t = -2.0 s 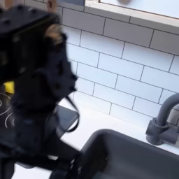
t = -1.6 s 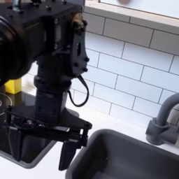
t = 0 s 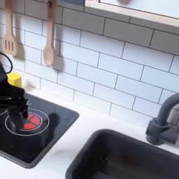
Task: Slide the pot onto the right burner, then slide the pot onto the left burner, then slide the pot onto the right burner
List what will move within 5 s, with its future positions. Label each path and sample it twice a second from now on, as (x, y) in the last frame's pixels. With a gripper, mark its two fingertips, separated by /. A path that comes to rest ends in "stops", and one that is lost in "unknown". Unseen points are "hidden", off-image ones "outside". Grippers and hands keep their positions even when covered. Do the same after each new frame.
gripper: outside/(20, 121) outside/(21, 112) outside/(21, 108) outside/(23, 93) outside/(18, 84) outside/(13, 77) outside/(7, 73) outside outside outside outside

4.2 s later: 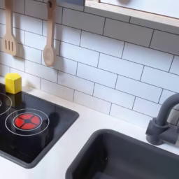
gripper: outside outside outside outside outside outside outside outside outside outside outside/(4, 104)

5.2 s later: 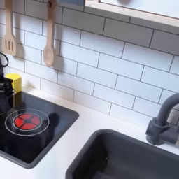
silver pot: hidden (0, 105) (0, 108) (0, 108) (0, 109) (0, 113) (2, 118) (8, 120) (15, 119) stops
orange toy carrot: hidden hidden hidden hidden hidden hidden (2, 116) (9, 115) (18, 115) (20, 115) (20, 115)
gripper: outside/(6, 106) outside/(15, 112) (1, 110)/(12, 111) (7, 106)/(8, 106) (7, 107)/(8, 107) (11, 115)/(11, 115) (17, 120)/(17, 120) (24, 122)/(24, 122) (33, 119)/(33, 119) (35, 120)/(35, 120) (33, 120)/(36, 121)

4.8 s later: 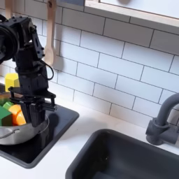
gripper: (34, 120)/(35, 121) (30, 119)/(40, 122) (25, 116)/(46, 121) (20, 109)/(40, 115) (21, 111)/(41, 117) (23, 110)/(43, 116) (24, 106)/(44, 112) (21, 110)/(42, 116) (16, 105)/(37, 111) (17, 101)/(37, 106) (14, 96)/(35, 101)

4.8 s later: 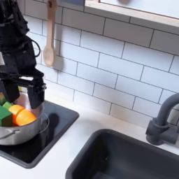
gripper: (15, 97)/(36, 102) (11, 96)/(31, 100) (9, 95)/(29, 100) (5, 96)/(25, 102) (4, 102)/(24, 108) (4, 106)/(24, 112) (3, 106)/(22, 112) (2, 105)/(21, 111) outside/(16, 111) outside/(16, 113) outside/(17, 116)

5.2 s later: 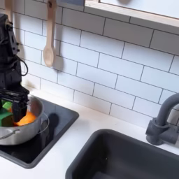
silver pot: (15, 119) (15, 119) (15, 119) (15, 119) (15, 119) (15, 119) (15, 119) (15, 118) (14, 117) (9, 113) (6, 110)
orange toy carrot: (21, 115) (21, 115) (21, 115) (21, 115) (21, 115) (21, 115) (21, 115) (20, 115) (19, 114) (14, 110) (11, 107)
green block: (4, 117) (4, 118) (4, 118) (4, 118) (4, 117) (4, 117) (4, 117) (3, 117) (3, 116) (1, 113) (0, 111)
gripper: outside/(18, 117) (0, 112)/(15, 116) (8, 114)/(10, 115) (10, 114)/(13, 115) (7, 106)/(23, 111) (3, 106)/(22, 112) (1, 104)/(20, 110) outside/(19, 108) outside/(16, 105) outside/(10, 98) outside/(7, 96)

